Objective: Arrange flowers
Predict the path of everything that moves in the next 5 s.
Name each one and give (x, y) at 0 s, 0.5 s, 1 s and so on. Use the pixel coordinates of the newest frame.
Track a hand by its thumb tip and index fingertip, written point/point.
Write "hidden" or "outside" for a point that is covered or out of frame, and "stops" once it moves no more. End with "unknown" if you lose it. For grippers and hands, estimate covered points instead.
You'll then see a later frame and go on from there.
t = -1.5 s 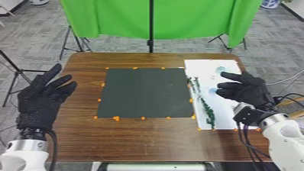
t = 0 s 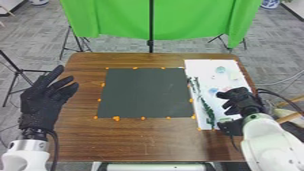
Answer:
broad green leafy sprig: (208, 112) (208, 112) (208, 112) (208, 112) (208, 112) (208, 112) (209, 111) (203, 104) (186, 90) hidden hidden
left robot hand: (64, 98)/(77, 85) (64, 98)/(78, 85) (65, 97)/(79, 85) (65, 97)/(79, 85) (64, 98)/(78, 85) (64, 98)/(78, 85) (63, 97)/(77, 84) (63, 93)/(76, 81) (63, 87)/(77, 75) (69, 77)/(84, 65) (81, 66)/(96, 56)
right robot hand: (225, 113)/(217, 95) (219, 115)/(212, 103) (213, 118)/(207, 111) (211, 119)/(205, 114) (211, 118)/(206, 114) (211, 118)/(206, 114) (212, 117)/(208, 113) (206, 109)/(201, 105) (188, 94)/(183, 88) (156, 86)/(150, 80) (134, 90)/(128, 85)

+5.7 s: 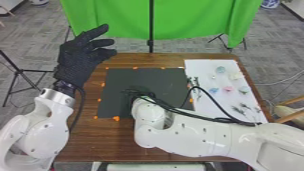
broad green leafy sprig: (130, 103) (123, 105) (119, 104) stops
left robot hand: (100, 61)/(116, 52) (101, 63)/(117, 54) (98, 64)/(114, 55) (98, 63)/(113, 53) (92, 61)/(107, 50) (86, 59)/(101, 47) (88, 58)/(103, 46) (91, 60)/(106, 47) (77, 66)/(92, 53) (61, 74)/(76, 62) (56, 83)/(70, 70)
right robot hand: (133, 111)/(129, 106) (129, 114)/(125, 110) (128, 115)/(123, 112) (130, 114)/(125, 111) (134, 112)/(129, 109) (133, 111)/(128, 108) (130, 111)/(125, 109) (127, 111)/(122, 110) (131, 101)/(123, 97) (145, 88)/(135, 80) (196, 87)/(184, 78)

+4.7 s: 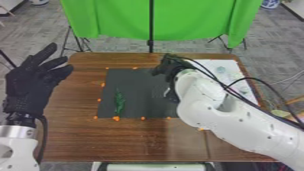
branched sprig with buds: hidden hidden hidden (248, 113) (248, 113) (247, 111) (243, 106) (221, 93) (176, 87) (159, 92) (142, 98)
left robot hand: (58, 80)/(72, 68) (54, 84)/(68, 71) (53, 86)/(67, 73) (53, 87)/(67, 73) (53, 87)/(67, 74) (54, 88)/(68, 74) (54, 88)/(68, 74) (54, 86)/(68, 73) (59, 82)/(73, 69) (64, 74)/(79, 61) (70, 66)/(84, 54)
right robot hand: (164, 81)/(152, 73) (218, 90)/(205, 82) (243, 102)/(233, 95) (251, 116)/(243, 111) (252, 118)/(247, 113) (252, 116)/(247, 110) (250, 110)/(245, 104) (229, 96)/(224, 90) (185, 89)/(179, 82) (166, 93)/(161, 87) (148, 98)/(142, 91)

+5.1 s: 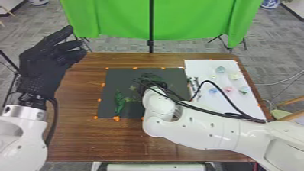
left robot hand: (71, 65)/(85, 52) (72, 63)/(87, 50) (73, 61)/(89, 48) (68, 65)/(83, 51) (68, 65)/(83, 52) (68, 66)/(84, 53) (67, 65)/(83, 52) (64, 69)/(79, 56) (59, 77)/(73, 65) (61, 77)/(76, 65) (62, 76)/(76, 63)
right robot hand: (144, 99)/(139, 92) (144, 100)/(138, 94) (143, 101)/(137, 96) (146, 98)/(137, 92) (153, 106)/(146, 100) (150, 110)/(143, 106) (144, 111)/(137, 107) (159, 105)/(151, 100) (195, 89)/(185, 81) (200, 92)/(193, 86) (196, 92)/(191, 88)

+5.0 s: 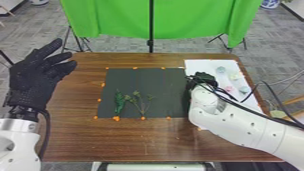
slender dark forked sprig: (195, 87) (195, 85) hidden hidden hidden hidden hidden hidden (165, 104) hidden hidden
right robot hand: (196, 92)/(191, 88) (197, 89)/(192, 85) (198, 84)/(193, 80) (187, 80)/(182, 75) (168, 95)/(162, 90) (167, 107)/(162, 102) (167, 108)/(162, 104) (165, 105)/(158, 98) (161, 103)/(151, 96) (157, 109)/(147, 103) (158, 112)/(148, 107)

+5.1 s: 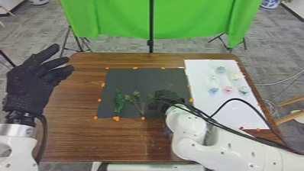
left robot hand: (59, 81)/(73, 68) (58, 81)/(72, 68) (57, 81)/(71, 68) (59, 82)/(74, 69) (61, 81)/(75, 68) (62, 81)/(76, 68) (62, 80)/(76, 67) (63, 72)/(78, 59) (64, 63)/(79, 49) (65, 53)/(81, 39) (67, 52)/(83, 38)
right robot hand: (158, 112)/(149, 107) (159, 108)/(150, 102) (170, 94)/(159, 86) (206, 87)/(196, 81) (215, 96)/(209, 92) (216, 96)/(212, 93) (209, 94)/(204, 90) (181, 94)/(177, 90) (149, 95)/(144, 90) (117, 95)/(112, 91) (111, 97)/(106, 93)

